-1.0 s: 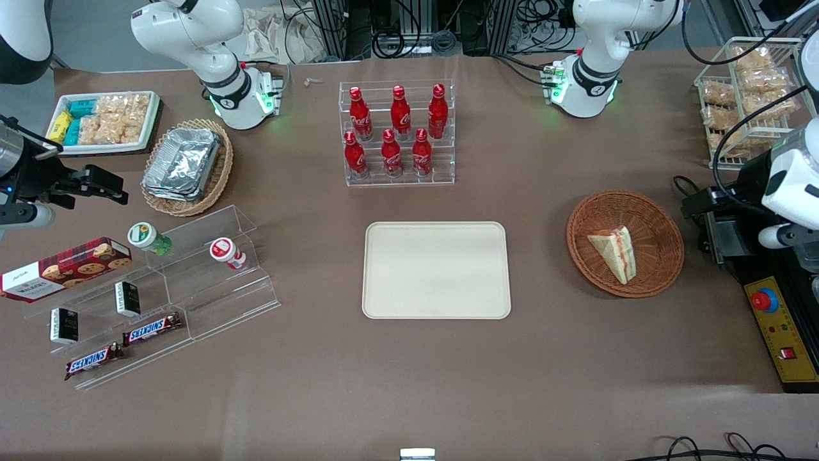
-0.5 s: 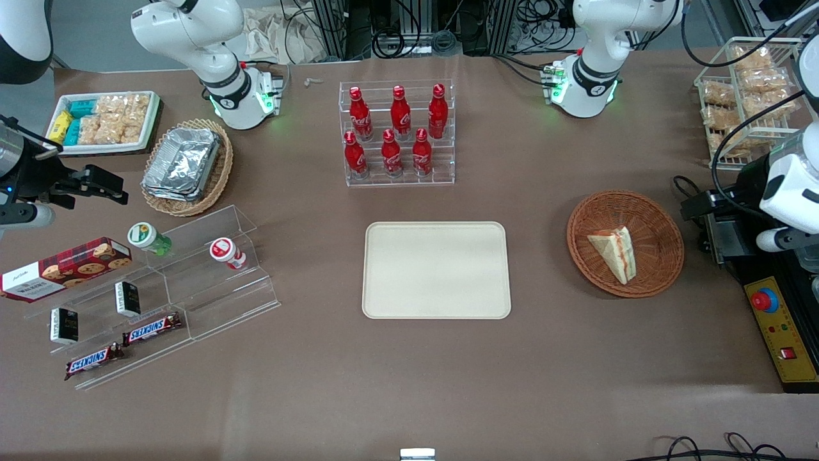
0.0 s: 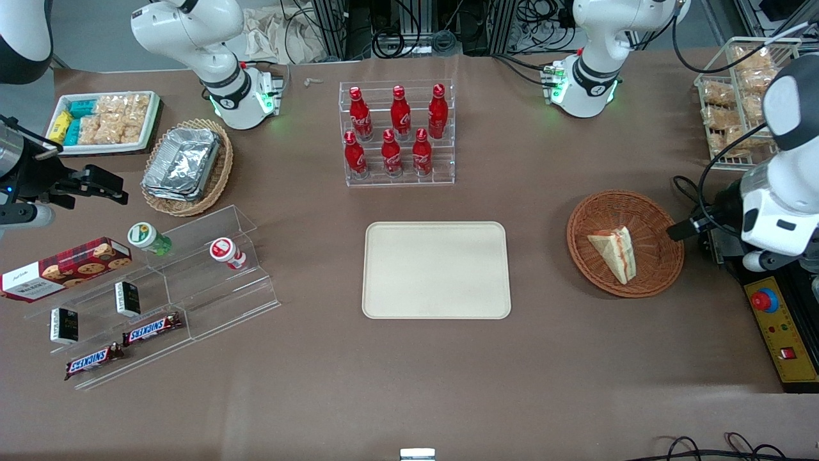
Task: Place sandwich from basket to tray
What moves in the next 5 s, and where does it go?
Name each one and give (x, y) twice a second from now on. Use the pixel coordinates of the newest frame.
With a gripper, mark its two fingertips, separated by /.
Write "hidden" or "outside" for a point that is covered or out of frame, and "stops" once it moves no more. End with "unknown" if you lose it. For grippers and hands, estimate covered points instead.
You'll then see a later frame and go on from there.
wrapped triangular sandwich: (616, 252) (616, 252) (616, 252) (616, 252) (616, 252) (616, 252) (624, 249) (643, 242) (662, 234) (610, 251) (533, 280)
gripper: (672, 235)/(713, 216) (638, 249)/(668, 225) (624, 245)/(651, 223) (613, 244)/(638, 224) (601, 247)/(625, 229) (602, 248)/(619, 235) (607, 245)/(615, 239) (632, 229)/(639, 225) (682, 210)/(693, 208) (593, 221)/(604, 222) (526, 261)/(535, 261)

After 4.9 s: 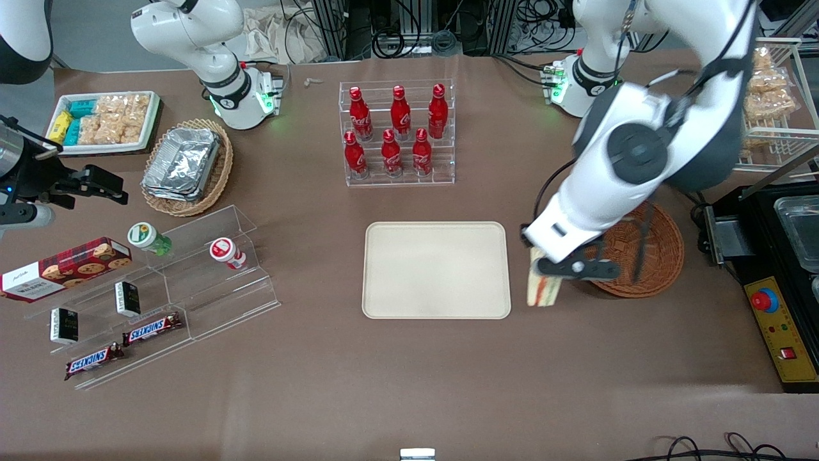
wrapped triangular sandwich: (545, 274) (496, 297) (491, 294) (490, 293) (490, 293) (490, 290) (490, 285) stops
gripper: (540, 250)/(550, 251) (489, 276)/(497, 276) (480, 277)/(488, 277) (485, 277)/(493, 277) (484, 277)/(490, 277) (485, 271)/(491, 271) (480, 266)/(497, 265) (472, 265)/(506, 263) (478, 266)/(513, 263) (508, 274)/(549, 271) (566, 274)/(616, 271)

